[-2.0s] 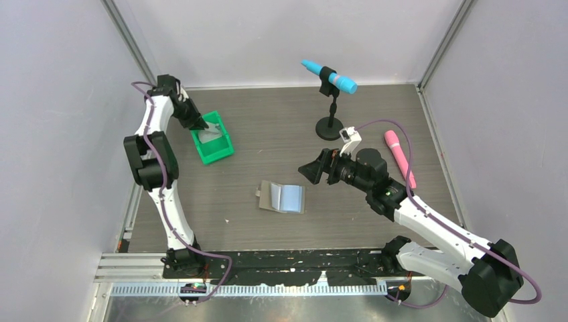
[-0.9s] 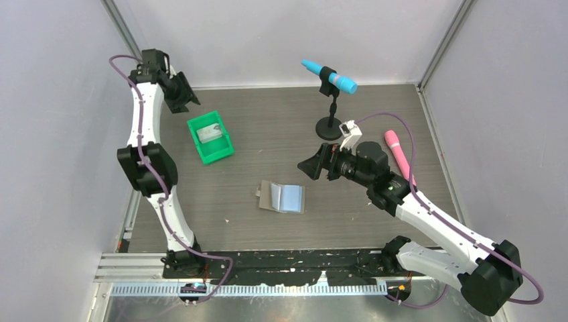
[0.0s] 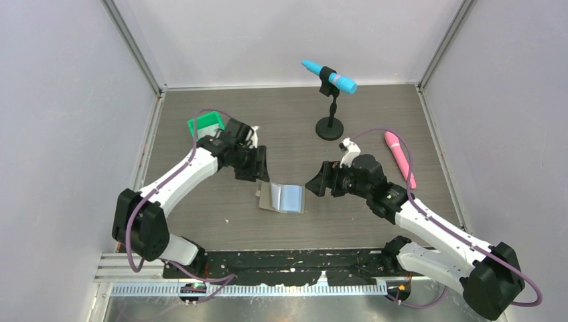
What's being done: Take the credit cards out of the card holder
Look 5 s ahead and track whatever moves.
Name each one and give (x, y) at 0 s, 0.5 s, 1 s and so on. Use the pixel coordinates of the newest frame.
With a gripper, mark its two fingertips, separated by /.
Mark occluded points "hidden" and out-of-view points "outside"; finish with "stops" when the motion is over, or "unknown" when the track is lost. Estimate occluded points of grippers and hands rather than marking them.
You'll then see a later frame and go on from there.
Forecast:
card holder with blue sleeves: (281, 197) (281, 197) (281, 197) (281, 198) (281, 198) (279, 197) (276, 198) (277, 201) (286, 206) stops
robot's left gripper: (257, 180)/(269, 179) (278, 189)/(283, 189) (272, 205)/(275, 205) (277, 209)/(281, 208) (277, 210)/(281, 209) (277, 210)/(281, 210) (274, 207)/(278, 206) (262, 207)/(269, 205) (261, 208)/(271, 207) (266, 210)/(274, 209) (269, 214)/(272, 213)
robot's right gripper: (307, 185)/(323, 183) (307, 191)/(320, 190) (302, 194)/(312, 194) (293, 199)/(302, 199) (290, 199)/(298, 199) (282, 195)/(289, 196) (279, 195)/(283, 195) (284, 198)/(285, 198) (299, 204)/(300, 204) (287, 206)/(292, 205) (278, 201)/(283, 200)

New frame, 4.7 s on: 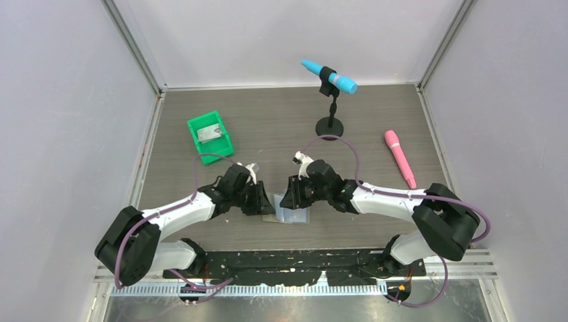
white credit card with black stripe: (297, 209) (297, 209) (297, 209) (297, 209) (297, 209) (297, 209) (297, 209) (296, 208) (294, 206) (290, 206) (284, 208)
robot's left gripper: (269, 212)/(274, 210) (268, 217)/(271, 216) (259, 212)/(263, 211) (263, 203)/(268, 201) (275, 201)/(280, 200) (280, 207)/(284, 206) (277, 213)/(281, 212) (278, 213)/(281, 212) (278, 214)/(281, 213) (274, 214)/(278, 213) (254, 208)/(260, 206)
robot's right gripper: (281, 204)/(286, 203) (277, 200)/(282, 199) (272, 200)/(278, 199) (272, 196)/(280, 194) (289, 192)/(298, 191) (296, 203)/(305, 202) (296, 206)/(304, 205) (292, 204)/(300, 204) (287, 199)/(294, 200) (281, 199)/(287, 200) (277, 202)/(283, 202)

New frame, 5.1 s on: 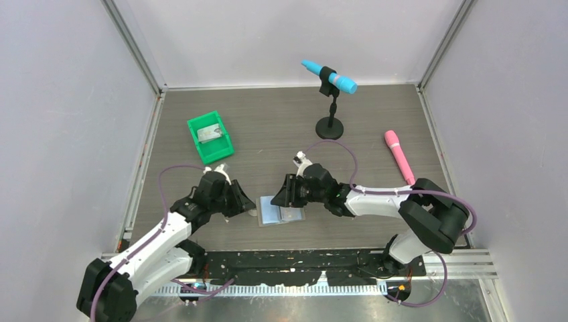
robot's left gripper: (249, 208)/(255, 205) (252, 210)/(257, 208) (264, 209)/(266, 208) stops

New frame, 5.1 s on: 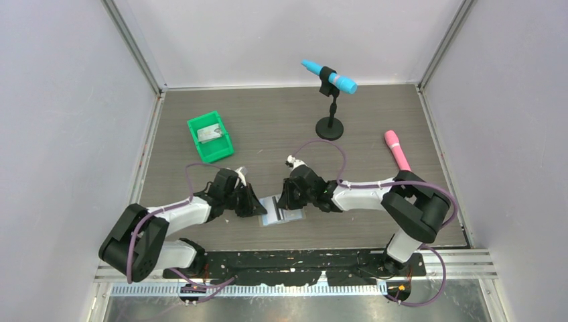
white credit card with black stripe: (273, 208) (280, 202) (288, 188) (286, 197) (285, 197) (285, 197) (284, 201) (283, 210) (283, 219) stops
robot's left gripper: (265, 212)/(266, 211) (266, 211)/(267, 211) (261, 205)/(269, 202) (266, 197)/(275, 191) (273, 198)/(279, 190) (278, 193)/(278, 192) (278, 196)/(278, 196) (277, 204)/(278, 204) (278, 212)/(278, 212) (278, 214)/(278, 214) (274, 201)/(279, 202)
robot's right gripper: (279, 205)/(279, 205) (287, 199)/(287, 199) (293, 185)/(293, 185) (298, 194)/(298, 194) (289, 199)/(289, 199) (286, 206)/(288, 199) (293, 207)/(300, 194) (293, 198)/(298, 185) (284, 213)/(286, 202) (283, 212)/(283, 211) (280, 210)/(280, 210)

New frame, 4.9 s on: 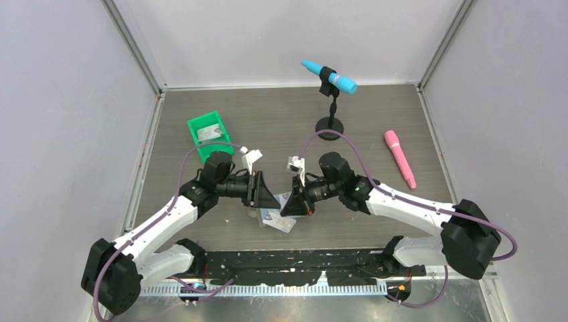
white credit card with black stripe: (281, 221) (277, 203) (279, 193) (278, 190) (280, 199) (283, 210) (284, 212) (279, 195) (278, 175) (285, 166) (285, 166)
robot's left gripper: (276, 204)/(280, 205) (266, 189)/(273, 188) (268, 188)/(274, 186) (275, 183)/(276, 183) (277, 195)/(277, 195) (284, 205)/(284, 205) (284, 206)/(284, 206) (271, 190)/(276, 191) (266, 182)/(270, 182) (273, 176)/(274, 174) (278, 170)/(278, 170)
robot's right gripper: (281, 213)/(281, 213) (280, 191)/(280, 190) (283, 183)/(283, 183) (285, 184)/(286, 184) (289, 191)/(293, 184) (285, 196)/(288, 190) (287, 198)/(287, 198) (284, 184)/(284, 184) (291, 166)/(291, 166) (300, 161)/(300, 161) (300, 162)/(300, 162)

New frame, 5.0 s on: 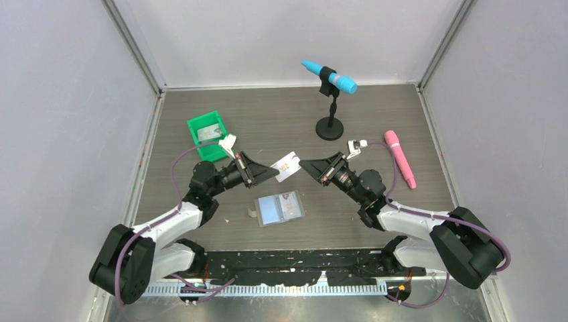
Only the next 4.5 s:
white credit card with black stripe: (286, 166) (276, 158) (240, 139) (211, 136) (208, 132) stops
robot's left gripper: (278, 171)/(278, 170) (268, 161)/(268, 161) (232, 142)/(233, 142) (206, 139)/(206, 139) (203, 130)/(203, 129) stops
robot's right gripper: (300, 162)/(300, 162) (303, 164)/(305, 167) (306, 165)/(317, 162) (304, 173)/(317, 168) (305, 170)/(320, 165) (302, 164)/(319, 159) (299, 162)/(316, 158) stops

